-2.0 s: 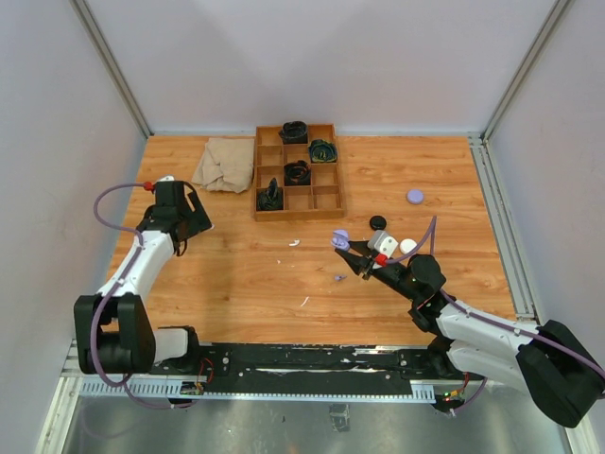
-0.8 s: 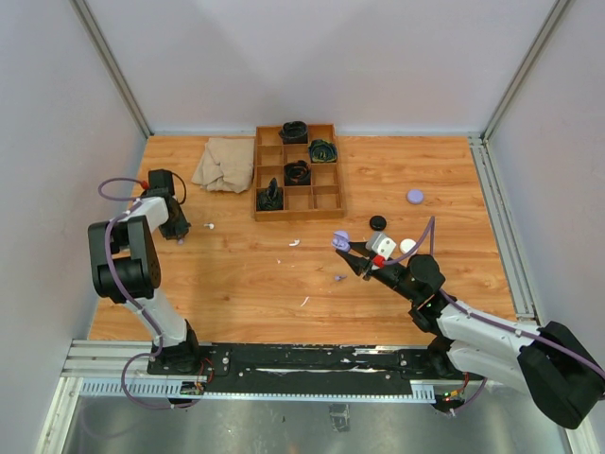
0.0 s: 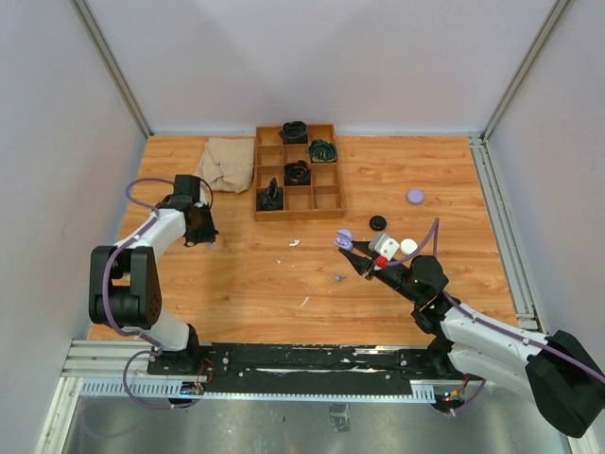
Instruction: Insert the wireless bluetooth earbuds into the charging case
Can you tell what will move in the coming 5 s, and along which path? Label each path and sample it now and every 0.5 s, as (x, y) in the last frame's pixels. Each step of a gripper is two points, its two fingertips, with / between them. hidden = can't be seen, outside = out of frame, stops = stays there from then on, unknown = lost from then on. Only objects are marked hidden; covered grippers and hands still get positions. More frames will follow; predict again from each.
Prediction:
purple earbud: (210, 246) (259, 259) (269, 266) (269, 266) (270, 266) (268, 265) (268, 266) (267, 267) (267, 267) hidden hidden
robot's left gripper: (212, 240)/(214, 239) (263, 254)/(265, 254) (272, 260)/(278, 261) (277, 261)/(285, 263) (273, 272)/(281, 274) (264, 255)/(277, 258) (264, 256)/(276, 263) (266, 260)/(275, 267) (267, 262)/(273, 268) (269, 258)/(275, 261) (274, 233)/(280, 235)
robot's right gripper: (340, 247)/(344, 241) (344, 248)/(349, 241) (347, 254)/(352, 247) (348, 255)/(353, 248) (349, 255)/(353, 248) (348, 255)/(353, 248) (349, 255)/(354, 249) (349, 255)/(354, 249) (349, 256)/(354, 249) (345, 255)/(350, 248) (336, 255)/(340, 248)

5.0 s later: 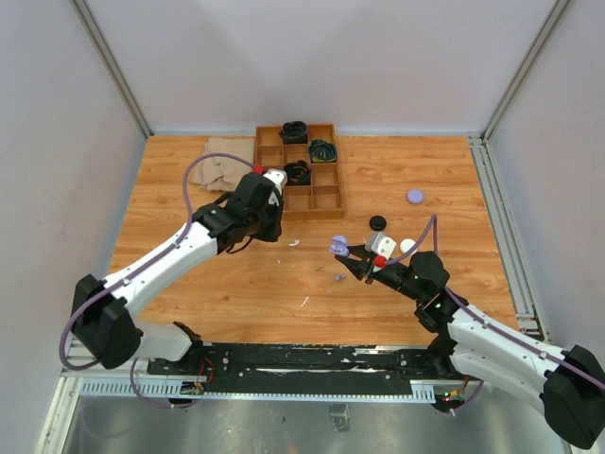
purple charging case: (338, 246) (330, 235) (326, 229) (325, 227) (326, 227) (326, 227) (325, 226) (322, 227) (320, 228) (314, 229) (308, 231)
robot's left gripper: (275, 230)/(280, 231) (285, 211)/(291, 212) (306, 211)/(311, 212) (322, 219)/(326, 221) (325, 220)/(329, 223) (326, 223)/(331, 225) (324, 223)/(337, 230) (308, 217)/(333, 231) (293, 210)/(315, 222) (298, 218)/(311, 228) (306, 226)/(314, 235)
robot's right gripper: (336, 255)/(340, 247) (325, 245)/(329, 237) (321, 239)/(325, 231) (320, 237)/(324, 229) (319, 236)/(324, 229) (319, 236)/(323, 229) (319, 236)/(323, 229) (319, 237)/(323, 229) (315, 238)/(319, 230) (307, 240)/(310, 232) (301, 243)/(304, 235)

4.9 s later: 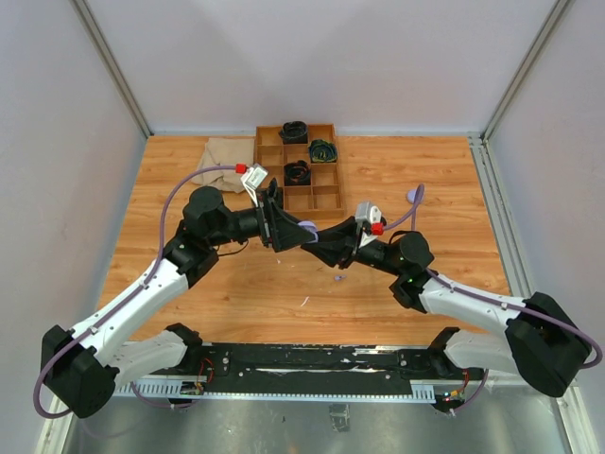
purple charging case: (308, 231) (308, 234) (333, 235) (363, 235) (384, 236) (381, 237) stops
robot's left gripper: (306, 226)/(314, 235) (304, 223)/(311, 233) (286, 210)/(300, 220) (224, 195)/(255, 203) (207, 207)/(242, 213) (200, 204)/(236, 208) (200, 204)/(235, 208) (201, 204)/(236, 208) (203, 205)/(238, 209) (209, 206)/(243, 211) (226, 210)/(258, 216)
robot's right gripper: (302, 243)/(304, 235) (302, 241)/(304, 234) (316, 235)/(319, 229) (360, 229)/(365, 227) (382, 242)/(387, 243) (378, 242)/(383, 244) (377, 238)/(390, 243) (393, 233)/(415, 236) (399, 247)/(422, 250) (399, 246)/(419, 248) (392, 248)/(412, 247)

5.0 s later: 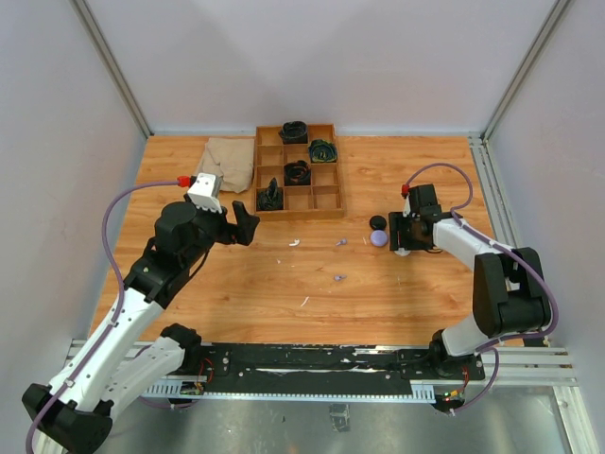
white charging case: (403, 248) (403, 248) (403, 248) (403, 248) (405, 248) hidden hidden (315, 237) (313, 238) (309, 235) (305, 232)
robot's left gripper: (226, 210)/(258, 216) (226, 211)/(257, 217) (221, 211)/(253, 216) (221, 212)/(253, 217) (227, 215)/(258, 220) (254, 219)/(279, 224) (280, 223)/(297, 227) (300, 231)/(313, 236) (310, 233)/(317, 236) (308, 233)/(312, 235) (305, 226)/(309, 232)
robot's right gripper: (392, 248)/(412, 247) (391, 247)/(419, 247) (396, 238)/(426, 238) (395, 249)/(414, 249) (392, 247)/(408, 246) (368, 234)/(384, 229) (331, 237)/(346, 225) (312, 242)/(324, 226) (305, 245)/(316, 228) (305, 251)/(321, 226) (312, 251)/(325, 223)

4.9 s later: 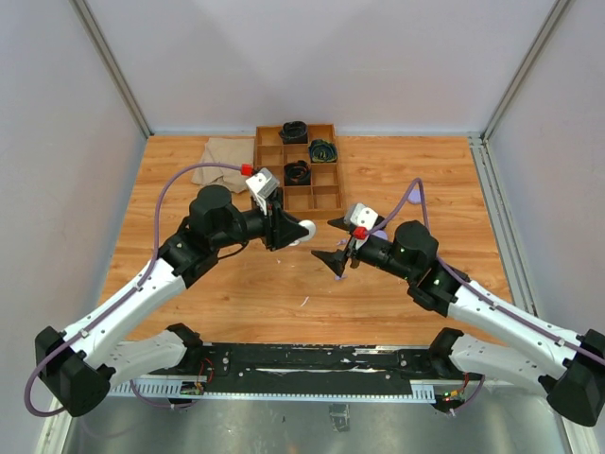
white charging case: (304, 231) (307, 238) (308, 244) (306, 246) (307, 243) (307, 243) (306, 244) (306, 243) (305, 240) (309, 240) (321, 243)
robot's left gripper: (304, 226)/(309, 231) (308, 232)/(310, 239) (309, 241)/(310, 250) (306, 241)/(307, 250) (307, 238)/(308, 247) (307, 238)/(308, 247) (306, 232)/(309, 251) (296, 217)/(306, 243) (285, 207)/(300, 233) (277, 200)/(296, 223) (269, 206)/(293, 218)
robot's right gripper: (312, 250)/(327, 222) (308, 259)/(313, 234) (305, 258)/(306, 243) (306, 258)/(307, 245) (304, 255)/(304, 246) (304, 255)/(304, 244) (303, 254)/(303, 246) (303, 253)/(303, 244) (303, 252)/(304, 244) (304, 251)/(305, 243) (321, 255)/(323, 248)

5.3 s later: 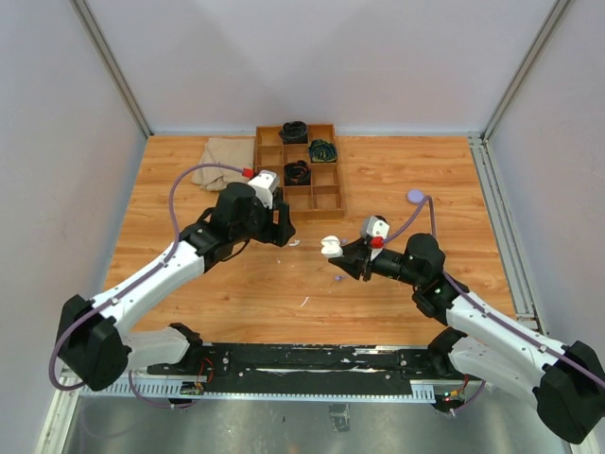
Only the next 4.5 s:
white charging case: (331, 247) (337, 248) (343, 247) (345, 246) (345, 248) (344, 249) (341, 248) (337, 236) (332, 226) (328, 221)
white earbud: (294, 243) (294, 243) (294, 243) (294, 243) (294, 244) (293, 246) hidden hidden (298, 207) (300, 210)
robot's left gripper: (271, 222)/(294, 229) (284, 221)/(305, 230) (290, 233)/(302, 242) (296, 237)/(304, 244) (296, 240)/(302, 244) (296, 241)/(299, 244) (295, 227)/(299, 229) (292, 207)/(296, 209) (295, 203)/(298, 206) (301, 207)/(303, 209)
robot's right gripper: (330, 258)/(333, 251) (338, 259)/(342, 252) (340, 259)/(343, 252) (342, 257)/(346, 250) (342, 259)/(346, 252) (342, 259)/(345, 252) (339, 259)/(342, 252) (335, 248)/(339, 241) (328, 237)/(331, 229) (324, 233)/(327, 225)

